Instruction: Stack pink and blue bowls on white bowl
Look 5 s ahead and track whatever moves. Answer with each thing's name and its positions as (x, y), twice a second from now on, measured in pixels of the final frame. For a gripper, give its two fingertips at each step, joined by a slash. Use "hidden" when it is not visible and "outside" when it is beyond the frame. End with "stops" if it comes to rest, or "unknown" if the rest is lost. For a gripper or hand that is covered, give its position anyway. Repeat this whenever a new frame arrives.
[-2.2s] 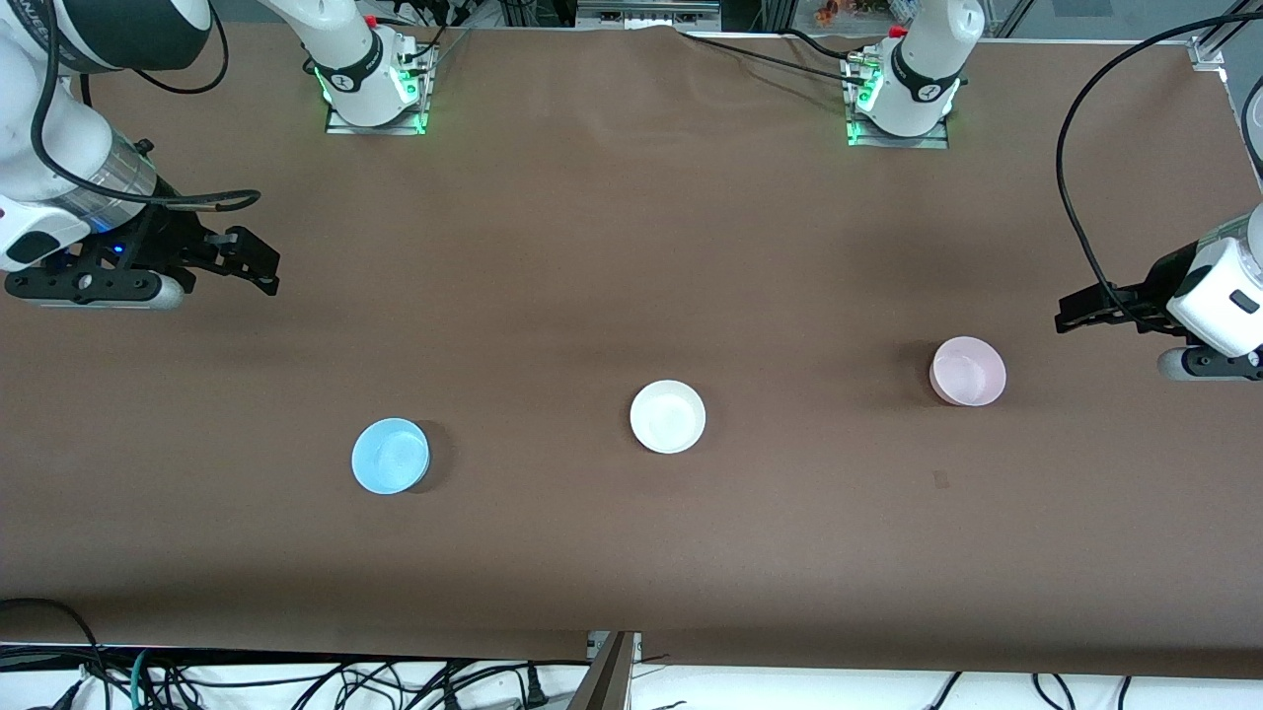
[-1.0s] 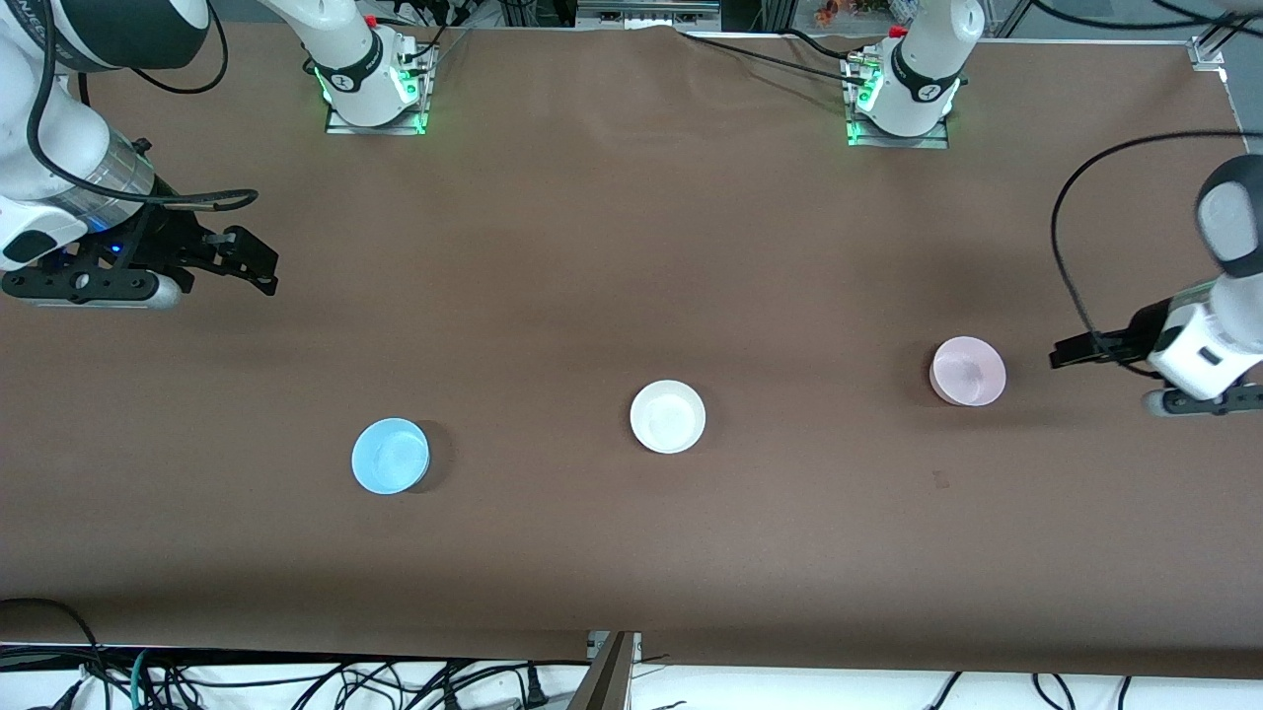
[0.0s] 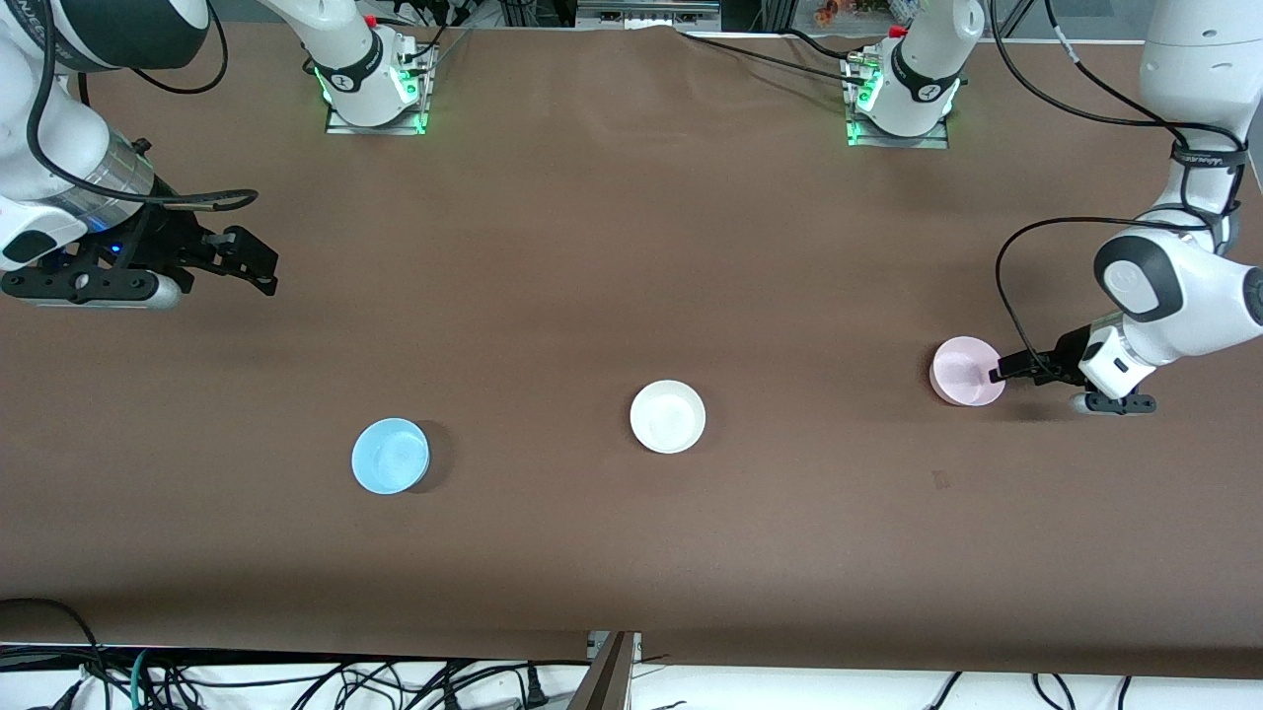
pink bowl: (967, 371) (967, 371) (963, 373) (913, 384) (791, 391) (691, 390) (671, 396) (663, 401) (665, 405) stops
blue bowl: (391, 456) (391, 456) (391, 456) (391, 456) (391, 456) (391, 456) (392, 455) (393, 453) (406, 447) (442, 428) (479, 379)
robot's left gripper: (993, 378)/(1034, 380) (983, 378)/(1013, 378) (986, 374)/(988, 374) (962, 391)/(963, 391) (809, 385)/(810, 385) (721, 389)/(723, 389) (700, 400)/(702, 400) (694, 401)/(696, 401) (697, 406)/(698, 405) stops
robot's right gripper: (193, 287)/(270, 289) (193, 287)/(270, 289) (193, 287)/(270, 289) (196, 290)/(272, 292) (203, 301)/(278, 303) (270, 349)/(336, 350) (345, 459)/(400, 449) (352, 473)/(396, 466) (380, 456)/(383, 455) (414, 433)/(416, 433) (444, 378)/(446, 378)

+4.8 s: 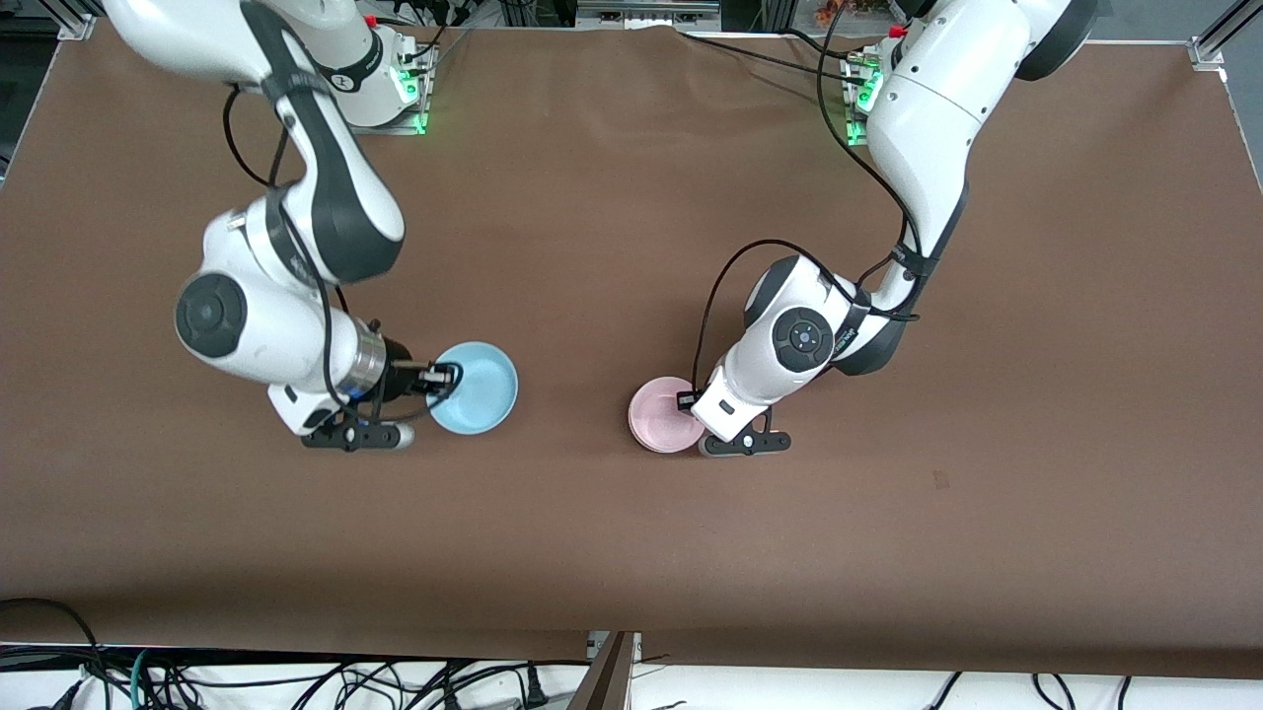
blue bowl: (472, 387) (496, 366) (538, 375) (635, 381) (648, 389) (661, 397) (669, 404) (667, 407) (658, 412) stops
robot's left gripper: (698, 414)/(700, 414) (691, 422)/(717, 420) (778, 436)/(832, 425) (1006, 356)/(1074, 349) (1088, 287)/(1166, 282) (1069, 289)/(1146, 286) stops
robot's right gripper: (441, 392)/(443, 391) (464, 368)/(466, 368) (506, 380)/(508, 381) (610, 379)/(612, 380) (633, 390)/(635, 391) (636, 400)/(638, 401) (637, 401)/(639, 402) (637, 403)/(641, 404) (612, 404)/(652, 414) (482, 425)/(540, 444) (269, 332)/(338, 343)

